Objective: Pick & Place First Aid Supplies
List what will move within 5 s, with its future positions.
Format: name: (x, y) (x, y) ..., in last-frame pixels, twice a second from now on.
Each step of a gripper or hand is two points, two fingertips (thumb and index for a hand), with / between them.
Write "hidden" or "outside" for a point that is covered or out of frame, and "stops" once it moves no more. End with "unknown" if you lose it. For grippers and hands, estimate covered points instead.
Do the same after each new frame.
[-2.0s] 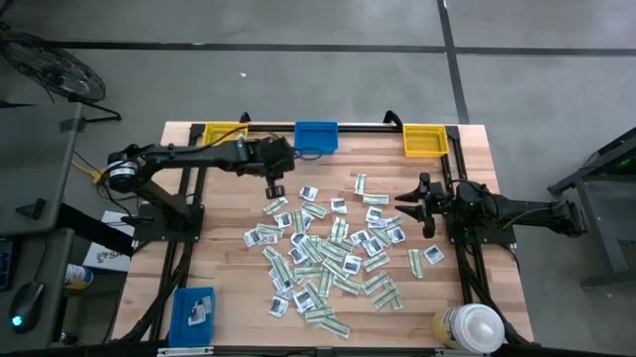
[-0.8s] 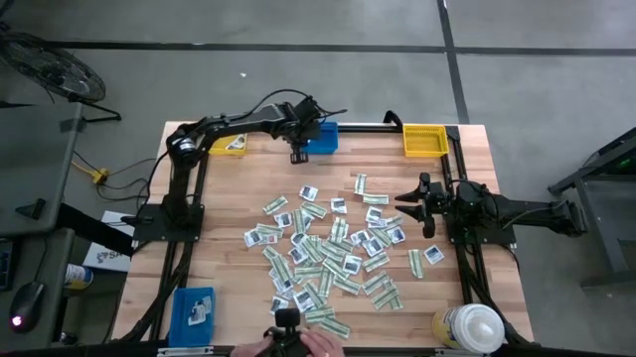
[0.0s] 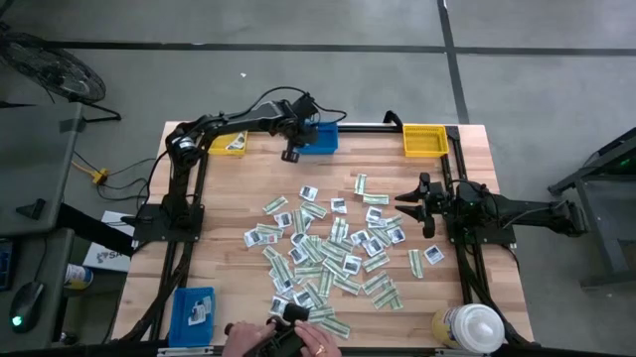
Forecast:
green-striped bandage packet: (275, 205) (275, 205) (275, 205) (275, 205) (275, 205) (275, 205) (275, 205) (276, 205) (276, 205) (285, 187) (298, 162)
hand on the left: (274, 327)/(266, 324) (279, 319)/(269, 314) (282, 316)/(271, 312) outside outside outside outside outside outside outside (240, 350)/(230, 342)
robot's left gripper: (304, 140)/(304, 140) (304, 136)/(304, 136) (306, 135)/(305, 138) (294, 139)/(293, 144) (271, 184)/(267, 189) (269, 205)/(264, 209) (270, 206)/(265, 210) (271, 208)/(266, 211) (270, 209)/(268, 211) (277, 198)/(277, 198) (297, 158)/(297, 158)

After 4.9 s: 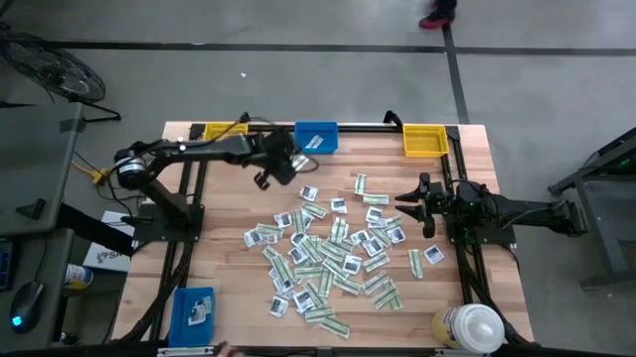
green-striped bandage packet: (297, 164) (303, 157) (310, 150) (316, 143) stops
hand on the left: (237, 353)/(227, 344) (254, 340)/(243, 333) (272, 327)/(259, 321) (290, 314)/(275, 309) (275, 334)/(263, 334) outside outside outside outside outside outside
hand on the right: outside outside outside (302, 347)/(293, 327) (297, 355)/(292, 347) outside outside outside outside outside outside
robot's left gripper: (292, 167)/(292, 167) (311, 136)/(311, 136) (310, 138)/(310, 138) (313, 136)/(310, 141) (304, 140)/(300, 147) (283, 170)/(282, 176) (269, 197)/(269, 202) (259, 219)/(263, 221) (253, 221)/(258, 223) stops

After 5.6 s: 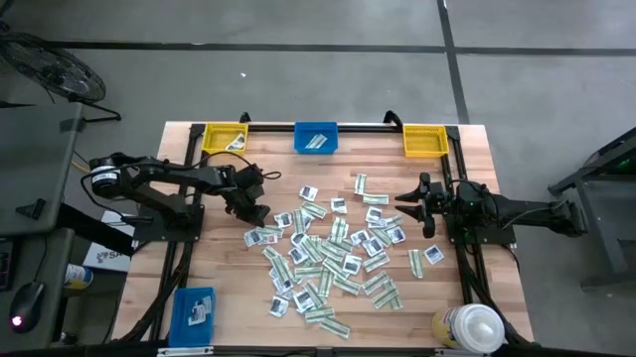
green-striped bandage packet: (269, 230) (275, 218) (281, 207) (290, 191) (308, 158) (317, 135) (315, 140) stops
robot's left gripper: (259, 227)/(263, 228) (261, 227)/(261, 227) (268, 218)/(268, 218) (279, 185)/(279, 185) (301, 147)/(301, 147) (309, 133)/(309, 133) (303, 134)/(305, 134) (297, 149)/(301, 152) (292, 182)/(294, 187) (295, 197)/(296, 201) (282, 201)/(284, 206)

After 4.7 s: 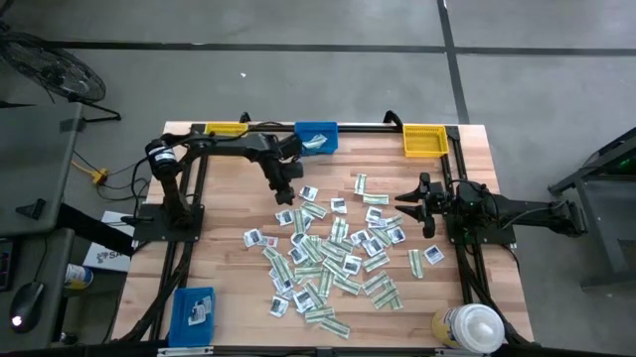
square blue-white wipe packet: (285, 217) (285, 217) (285, 217) (285, 217) (285, 218) (283, 220) (276, 216) (262, 189) (247, 162) (235, 140) (235, 141)
hand on the right: outside outside outside outside outside outside outside outside outside (187, 328)/(187, 308) (207, 339)/(205, 323)
robot's left gripper: (290, 200)/(292, 205) (286, 200)/(288, 206) (290, 203)/(291, 209) (292, 208)/(292, 214) (288, 213)/(288, 218) (286, 216)/(286, 216) (281, 210)/(281, 210) (272, 185)/(272, 185) (245, 143)/(245, 143) (231, 130)/(231, 130) (228, 133)/(232, 134)

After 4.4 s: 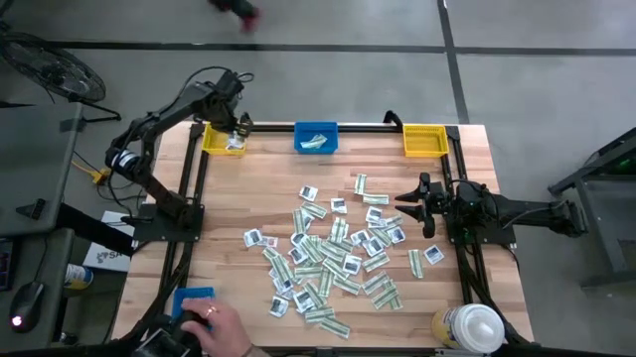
hand on the right: (183, 325)/(183, 304) (203, 337)/(202, 320) (223, 349)/(220, 335) outside outside outside outside outside outside outside outside
robot's left gripper: (230, 130)/(230, 130) (230, 133)/(233, 134) (249, 142)/(254, 144) (252, 179)/(255, 183) (243, 210)/(246, 214) (241, 225)/(245, 230) (243, 228)/(248, 233) (244, 233)/(248, 237) (242, 235)/(245, 238) (247, 236)/(247, 236) (253, 211)/(253, 211)

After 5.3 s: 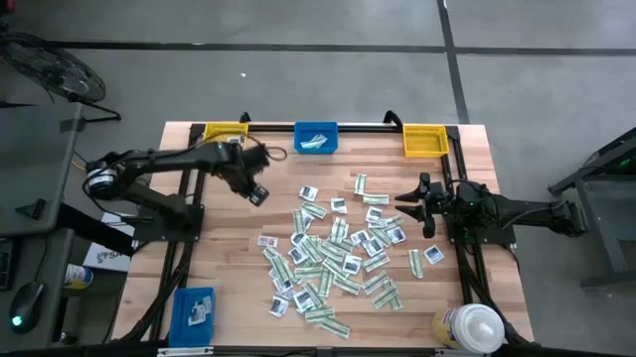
hand on the right: outside (197, 355)/(193, 351) (188, 335)/(186, 318) (189, 332)/(188, 313) (192, 334)/(191, 314) (196, 336)/(195, 316) outside outside outside outside outside
robot's left gripper: (251, 193)/(251, 193) (241, 164)/(241, 164) (229, 140)/(229, 140) (227, 139)/(227, 139) (227, 139)/(229, 139) (234, 144)/(240, 144) (248, 156)/(252, 158) (277, 169)/(280, 173) (295, 175)/(298, 179) (302, 180)/(305, 185) (302, 180)/(305, 184)

